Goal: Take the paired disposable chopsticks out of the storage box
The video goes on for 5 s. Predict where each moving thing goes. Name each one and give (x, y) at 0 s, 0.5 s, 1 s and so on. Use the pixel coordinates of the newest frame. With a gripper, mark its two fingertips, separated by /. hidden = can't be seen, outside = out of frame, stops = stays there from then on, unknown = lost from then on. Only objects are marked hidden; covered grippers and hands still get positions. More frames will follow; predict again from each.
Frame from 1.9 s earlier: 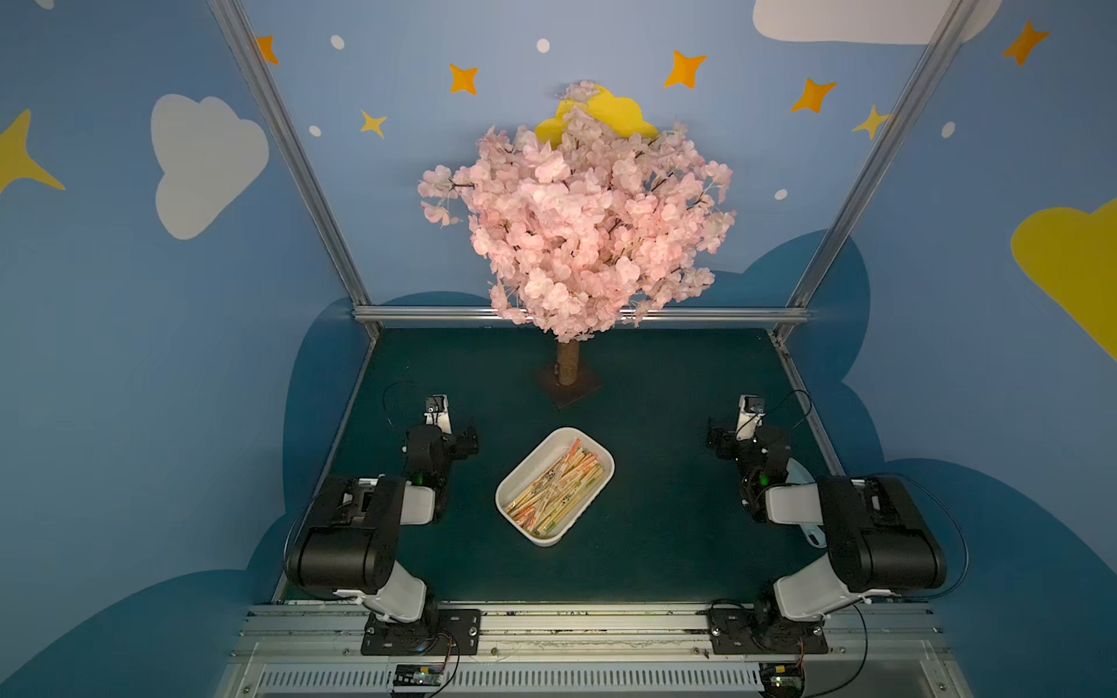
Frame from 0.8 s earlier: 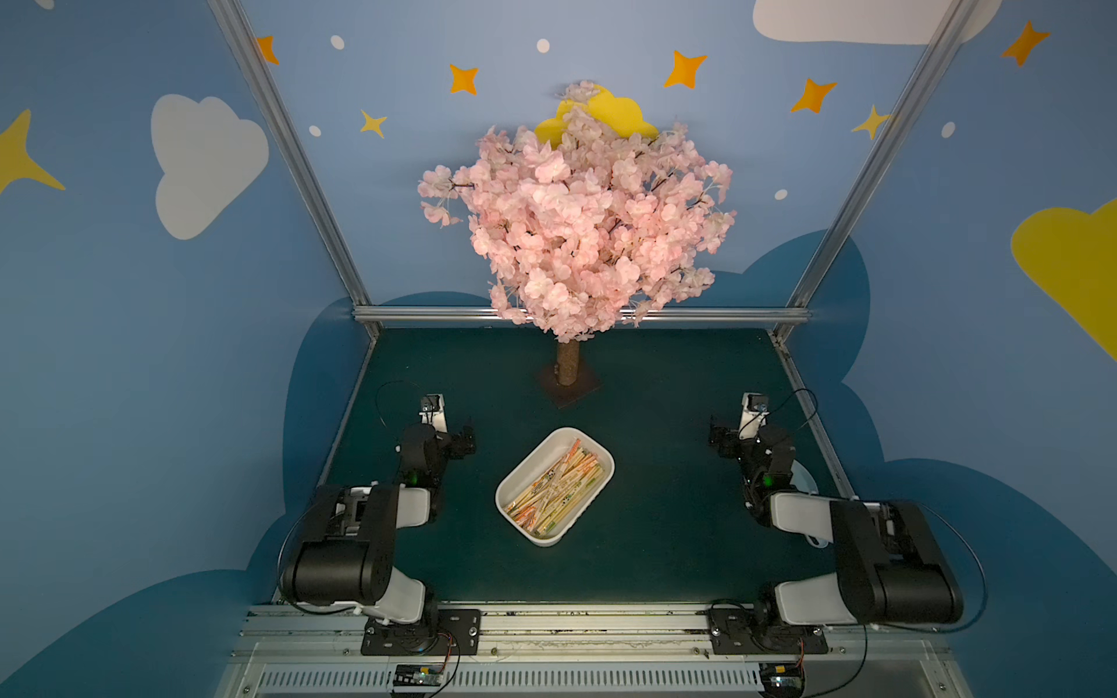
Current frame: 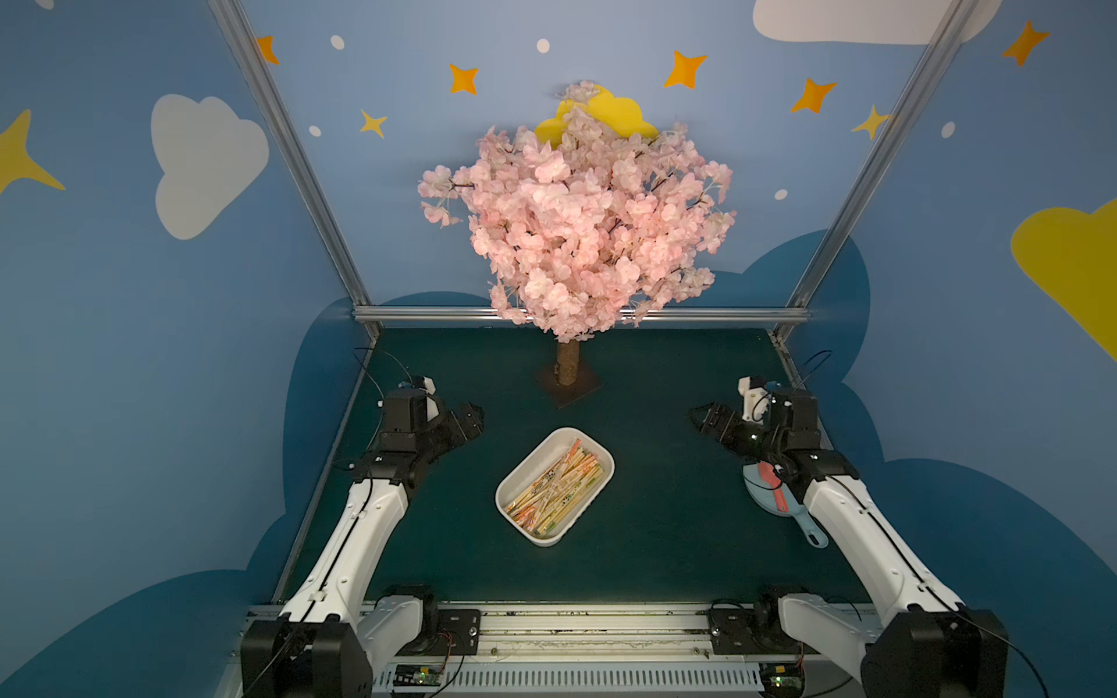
white storage box: (555, 485) (555, 485) (560, 481) (565, 478) (572, 474) stops
wrapped chopstick pair with orange print: (558, 489) (558, 489) (564, 484) (569, 480) (575, 476) stops
wrapped chopstick pair with green print: (565, 494) (565, 494) (572, 488) (579, 482) (586, 478) stops
wrapped chopstick pair with red print: (557, 490) (557, 490) (563, 486) (568, 482) (575, 478) stops
left gripper: (482, 428)/(478, 410) (503, 499)/(518, 480) (514, 497)/(535, 478) (526, 495)/(552, 477) (535, 486)/(563, 470) (532, 470)/(553, 455) (508, 452)/(517, 438) stops
right gripper: (693, 426)/(693, 412) (648, 492)/(620, 471) (640, 475)/(613, 452) (632, 459)/(606, 432) (645, 445)/(614, 429) (637, 455)/(610, 443) (594, 463)/(579, 457) (582, 473)/(569, 467) (575, 465)/(562, 462) stops

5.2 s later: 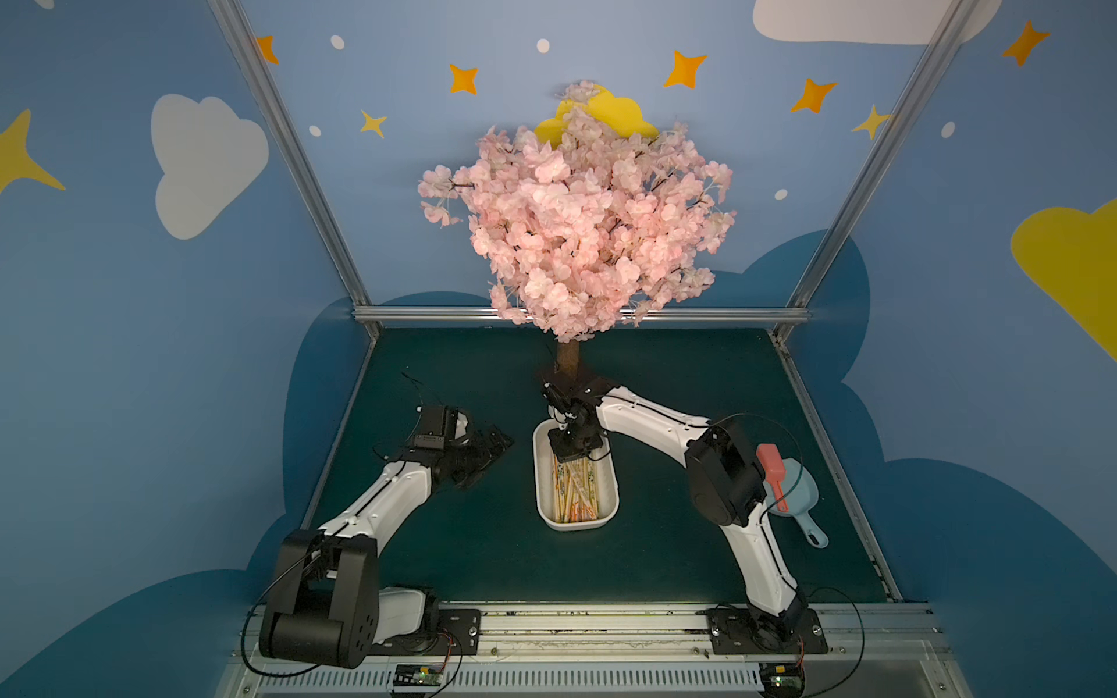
wrapped chopstick pair with red print: (576, 473) (580, 463) (605, 440) (669, 456) (693, 482) stops
left gripper: (501, 454)/(513, 441) (502, 453)/(514, 441) (511, 453)/(522, 441) (533, 458)/(544, 446) (535, 461)/(548, 450) (536, 461)/(550, 450) (535, 461)/(548, 450) (527, 462)/(537, 450) (513, 465)/(519, 451) stops
right gripper: (571, 461)/(562, 461) (576, 449)/(569, 449) (605, 432)/(598, 431) (671, 444)/(664, 443) (693, 462)/(686, 462) (702, 461)/(691, 461) (694, 455)/(678, 453) (652, 454)/(637, 450) (593, 466)/(579, 462) (580, 472)/(566, 470) (581, 474)/(570, 473)

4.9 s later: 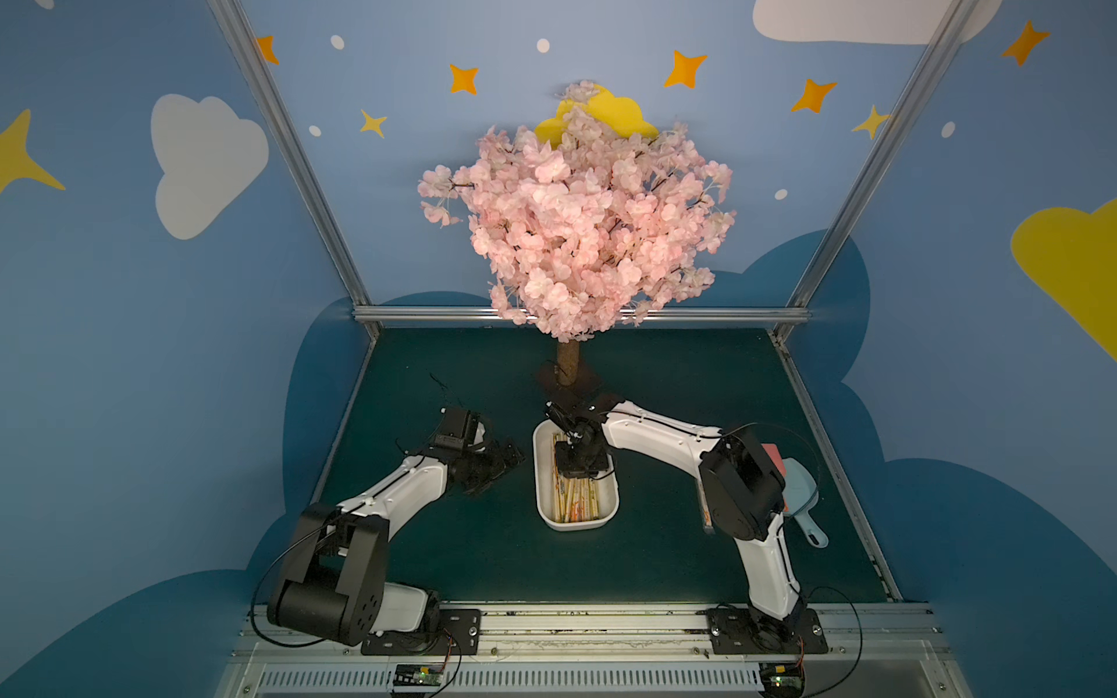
wrapped chopstick pair with orange print: (578, 475) (579, 468) (580, 462) (581, 455) (620, 461) (660, 467) (689, 478) stops
left gripper: (511, 464)/(518, 452) (513, 463)/(520, 451) (515, 462)/(522, 450) (517, 461)/(524, 448) (523, 461)/(532, 449) (530, 461)/(541, 450) (536, 461)/(548, 450) (538, 461)/(553, 452) (538, 461)/(553, 452) (530, 462)/(542, 451) (523, 464)/(531, 450)
right gripper: (581, 475)/(569, 475) (582, 469)/(572, 469) (583, 464)/(575, 463) (585, 459)/(578, 457) (623, 462)/(616, 460) (662, 464)/(655, 464) (689, 469)/(682, 469) (691, 473)/(681, 473) (688, 466)/(674, 466) (645, 468)/(632, 467) (602, 471)/(590, 469)

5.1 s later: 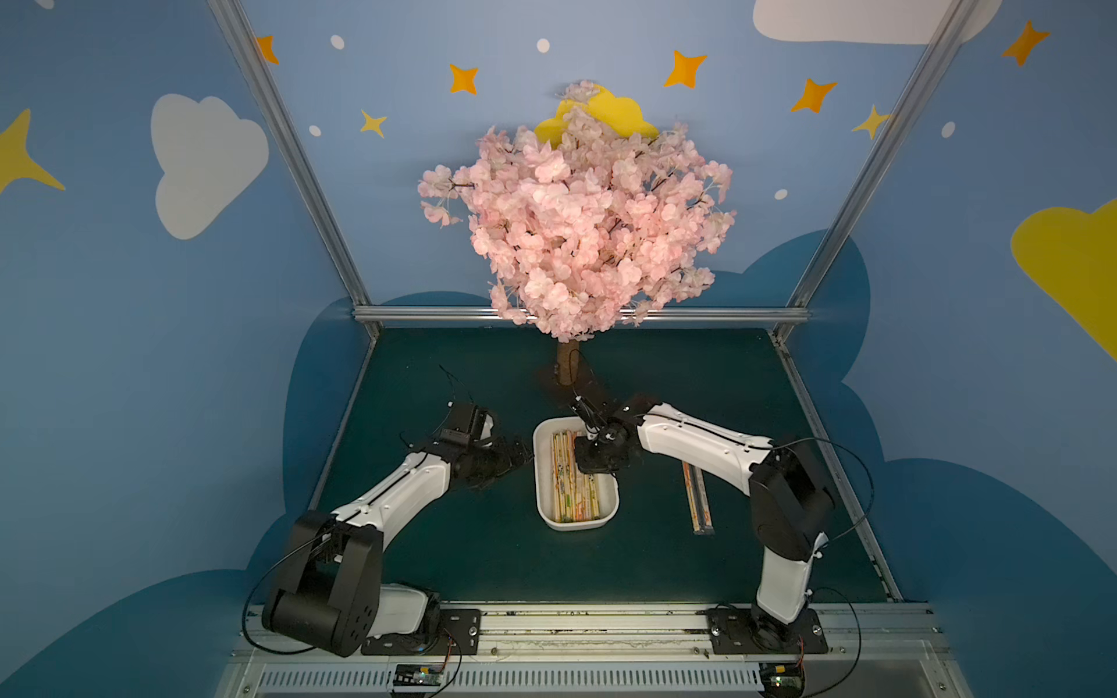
wrapped chopstick pair with green print: (590, 476) (590, 476) (590, 476) (590, 472) (591, 455) (648, 445) (672, 469) (677, 482) stops
right gripper: (593, 471)/(581, 469) (593, 474)/(582, 472) (593, 476)/(583, 474) (592, 473)/(585, 471) (595, 458)/(588, 457) (651, 452)/(644, 450) (674, 469)/(667, 468) (679, 476)/(672, 476) (676, 479)/(666, 477) (672, 472)/(659, 470) (641, 458)/(627, 453)

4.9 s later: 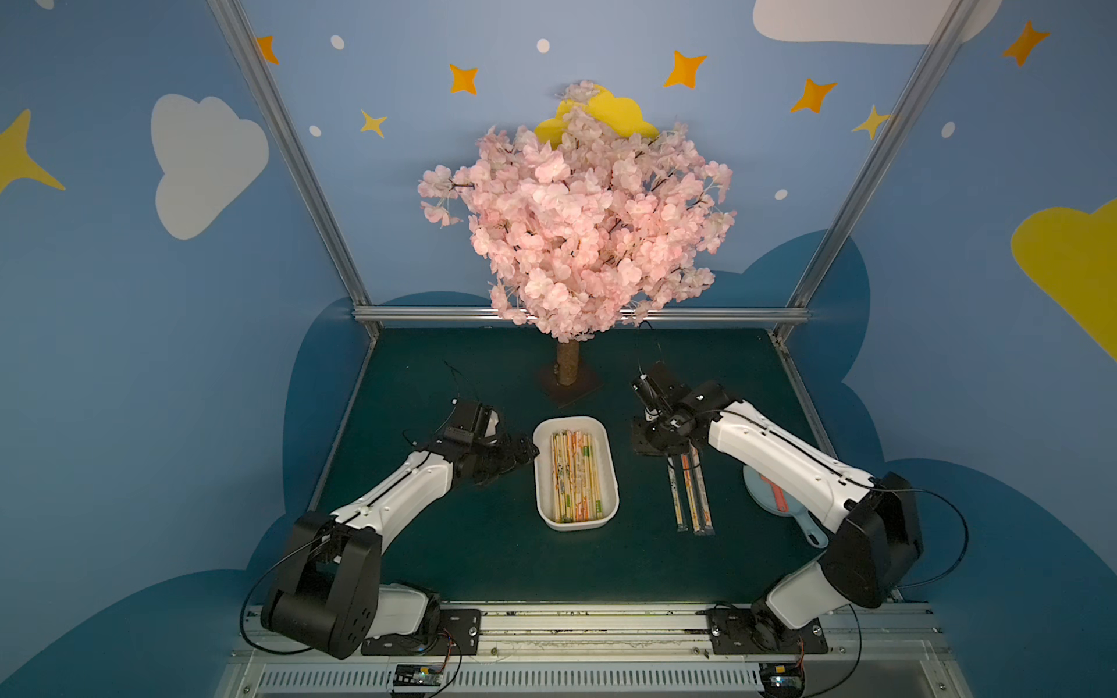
wrapped chopstick pair with red print: (578, 476) (578, 476) (578, 476) (578, 476) (578, 476) (578, 472) (579, 462) (609, 454) (649, 471) (658, 482) (658, 485)
right gripper: (651, 455)/(637, 450) (600, 469)/(586, 466) (588, 472)/(574, 468) (581, 475)/(569, 473) (581, 476)/(571, 475) (580, 472)/(573, 470) (583, 461)/(576, 459) (613, 450)/(606, 448) (653, 464)/(646, 462) (660, 475)/(653, 473) (666, 463)/(654, 460)

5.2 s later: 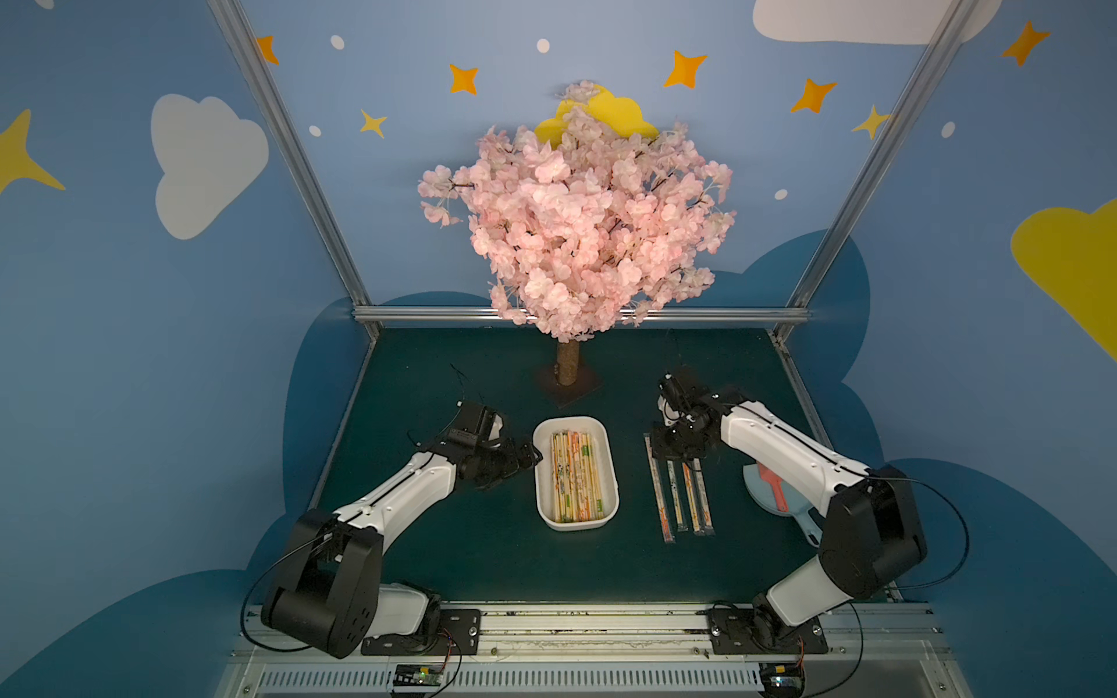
wrapped pale wooden chopstick pair: (572, 476) (572, 476) (572, 476) (572, 476) (572, 475) (572, 468) (589, 451) (626, 458) (644, 476) (647, 487) (651, 487)
right gripper: (668, 459)/(654, 455) (613, 454)/(599, 448) (593, 461)/(579, 457) (577, 469)/(564, 465) (575, 470)/(566, 468) (574, 464)/(567, 462) (592, 448)/(585, 446) (628, 453)/(621, 451) (646, 469)/(638, 468) (649, 476)/(640, 476) (653, 476)/(642, 475)

